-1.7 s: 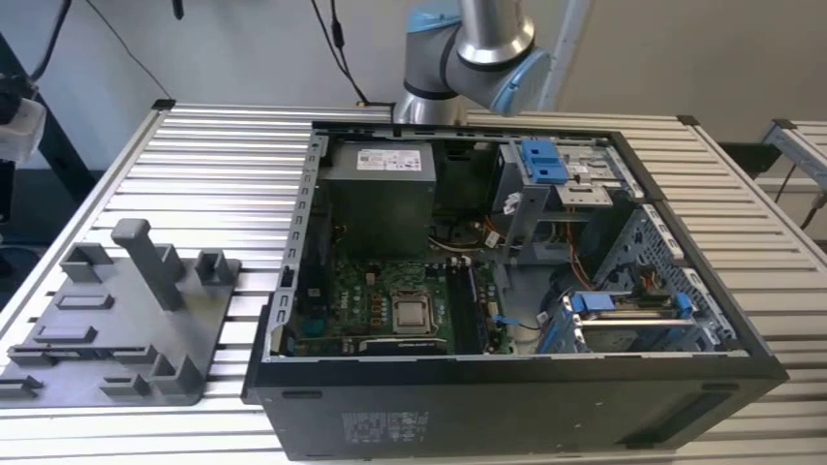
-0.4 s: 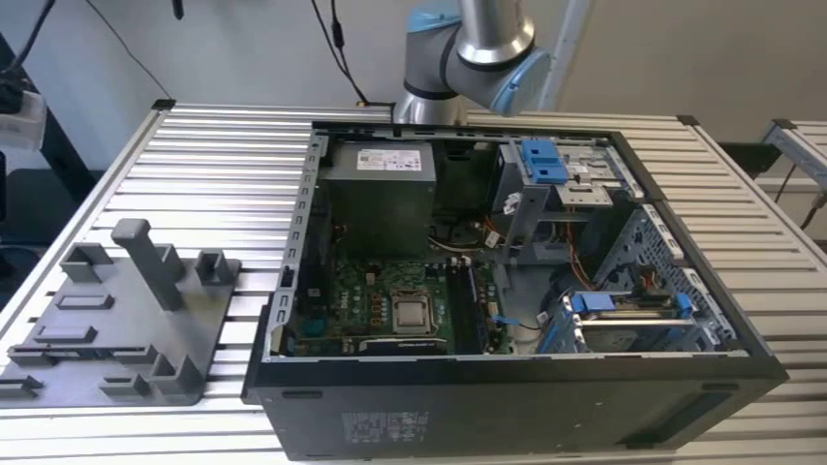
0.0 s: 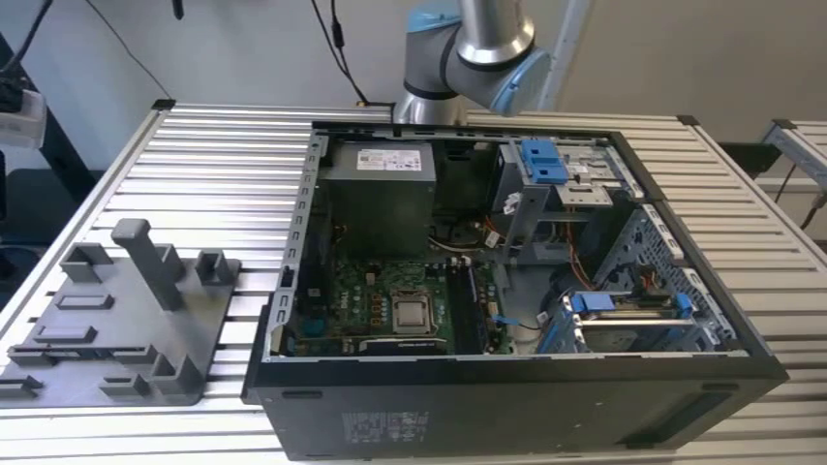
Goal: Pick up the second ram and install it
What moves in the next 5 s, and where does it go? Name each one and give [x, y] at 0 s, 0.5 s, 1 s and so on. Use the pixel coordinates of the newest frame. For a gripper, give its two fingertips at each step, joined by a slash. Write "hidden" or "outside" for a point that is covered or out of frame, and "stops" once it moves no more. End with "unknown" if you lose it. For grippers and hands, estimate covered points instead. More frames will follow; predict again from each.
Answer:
gripper: outside [4, 275]/[3, 276] [5, 273]/[5, 273] [5, 274]/[4, 274] [4, 274]/[4, 275] [4, 274]/[3, 275] [8, 265]/outside [9, 259]/outside [13, 261]/outside [17, 264]/[0, 296] [22, 269]/[5, 300]

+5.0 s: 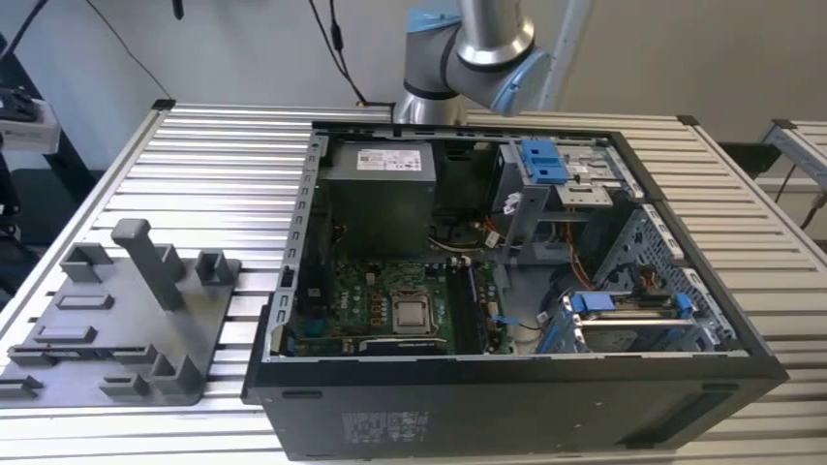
gripper: [22, 269]/[5, 300] [26, 272]/[10, 303] [31, 274]/[15, 305] [36, 278]/[22, 309] [42, 280]/[28, 311] [44, 284]/[31, 314] [48, 289]/[36, 319] [53, 294]/[40, 324] [56, 297]/[45, 327] [59, 301]/[48, 331] [63, 306]/[52, 335]

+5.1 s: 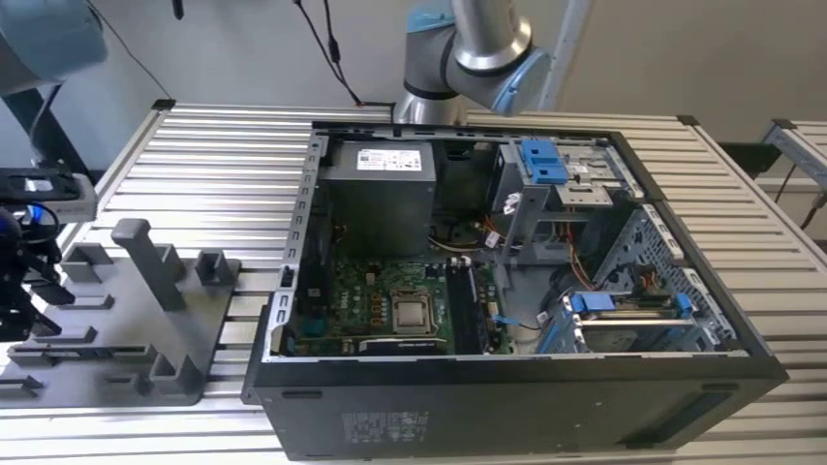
gripper: [63, 307]/[53, 336] [68, 312]/[58, 341] [71, 317]/[61, 346] [73, 321]/[64, 350] [75, 326]/[66, 355] [78, 330]/[69, 359] [80, 333]/[71, 362] [82, 336]/[73, 365] stops

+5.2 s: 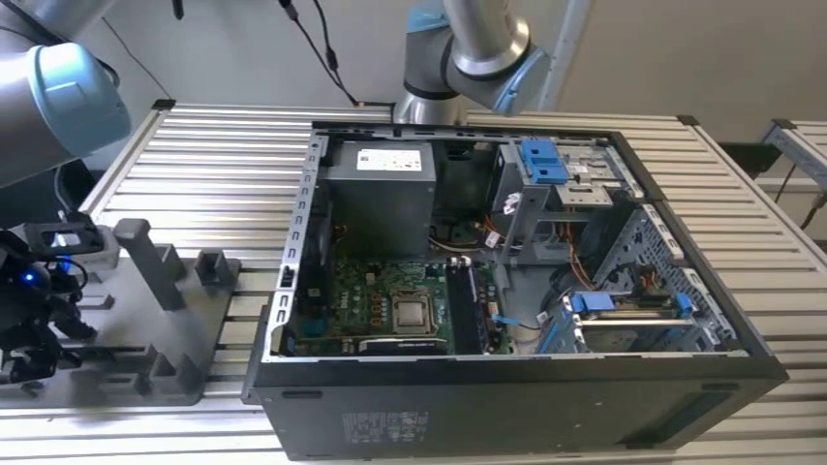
gripper: [84, 341]/[75, 369] [83, 346]/[77, 364] [82, 350]/[79, 359] [81, 353]/[80, 357] [81, 353]/[80, 357] [81, 353]/[80, 357] [80, 352]/[78, 356] [76, 348]/[74, 352] stops

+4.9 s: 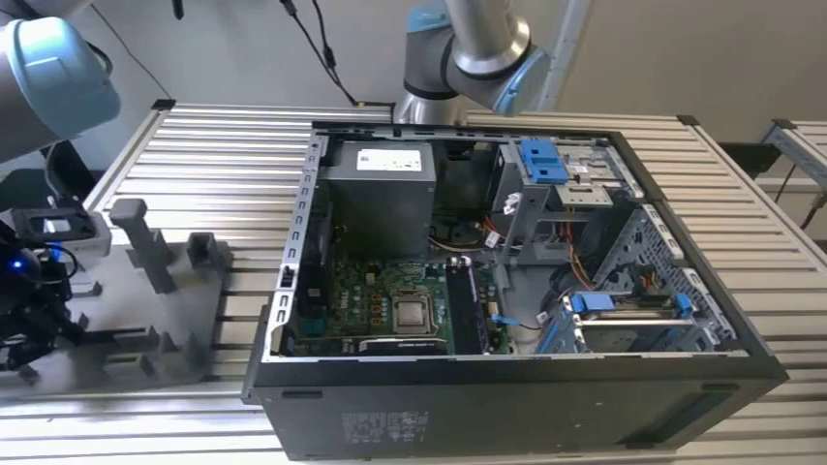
gray plastic parts tray: [116, 310] [116, 309] [114, 306] [110, 301] [109, 297] [108, 294] [107, 290] [107, 286] stops
RAM stick: [80, 336] [80, 335] [77, 332] [72, 327] [71, 323] [70, 319] [69, 315] [69, 311] stops
gripper: [74, 342]/[73, 346] [74, 342]/[72, 346] [72, 342]/[71, 346] [63, 333]/[62, 337] [56, 326]/[55, 331] [57, 323]/[56, 327] [59, 320]/[58, 324] [59, 317]/[58, 321] stops

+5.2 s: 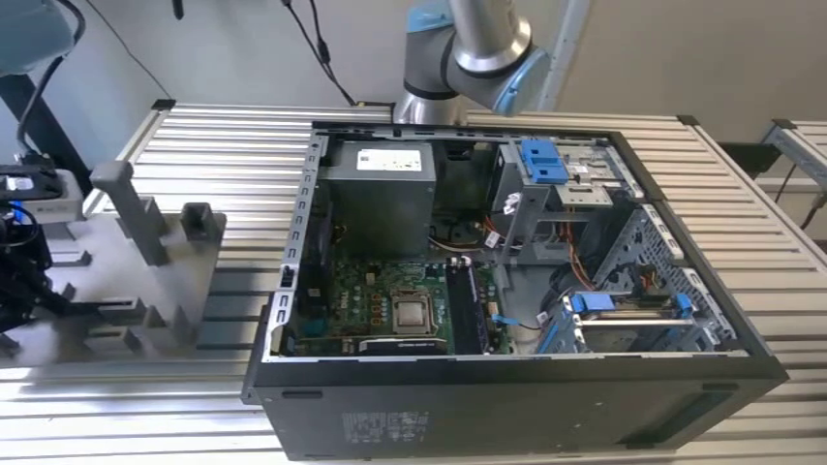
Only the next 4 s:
gray plastic parts tray: [105, 283] [107, 287] [109, 291] [111, 297] [114, 302] [118, 307] [119, 309] [121, 312] [124, 316]
RAM stick: [67, 306] [70, 312] [72, 317] [74, 323] [78, 328] [81, 333] [83, 335] [84, 337] [87, 342]
gripper: [57, 313]/[56, 317] [61, 317]/[60, 321] [64, 323]/[62, 327] [67, 328]/[65, 333] [72, 333]/[70, 337] [77, 337]/[75, 341] stops

